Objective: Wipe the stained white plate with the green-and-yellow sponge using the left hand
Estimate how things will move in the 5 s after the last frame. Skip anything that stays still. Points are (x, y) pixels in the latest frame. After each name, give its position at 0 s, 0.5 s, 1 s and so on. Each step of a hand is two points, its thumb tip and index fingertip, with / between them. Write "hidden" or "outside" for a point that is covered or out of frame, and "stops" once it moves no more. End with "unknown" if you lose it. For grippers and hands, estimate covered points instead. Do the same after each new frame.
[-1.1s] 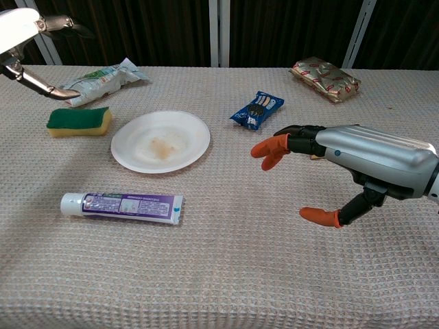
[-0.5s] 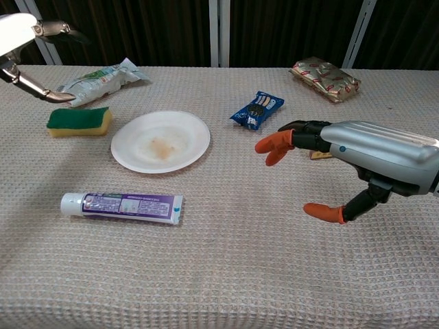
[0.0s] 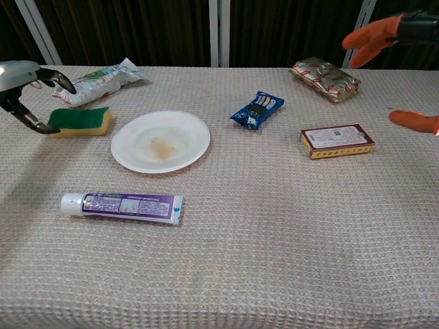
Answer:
green-and-yellow sponge: (80, 122) (80, 122) (75, 122) (92, 114) (125, 123) (136, 137) (120, 137) (116, 135) (111, 123) (108, 118) (103, 122)
white plate: (160, 142) (160, 142) (160, 142) (160, 142) (160, 142) (153, 141) (139, 137) (133, 134) (133, 134) (133, 136) (135, 139)
left robot hand: (60, 130)/(75, 93) (76, 134)/(85, 105) (80, 129)/(85, 110) (97, 122)/(104, 106) (128, 131)/(138, 115) (138, 143)/(149, 128) (123, 143)/(134, 127) (119, 140)/(129, 125) (113, 129)/(122, 114) (110, 124)/(119, 109) (106, 130)/(116, 113)
right robot hand: (390, 117)/(343, 45) (427, 118)/(383, 47) (424, 129)/(381, 62) (426, 129)/(384, 64) (433, 127)/(397, 62) (438, 125)/(408, 60) outside outside outside outside outside

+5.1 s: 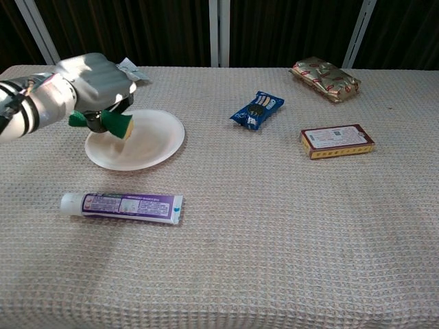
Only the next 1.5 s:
green-and-yellow sponge: (102, 123) (31, 138) (34, 156) (35, 156)
left robot hand: (105, 131)/(115, 114) (32, 151)/(45, 128) (34, 167)/(60, 99) outside

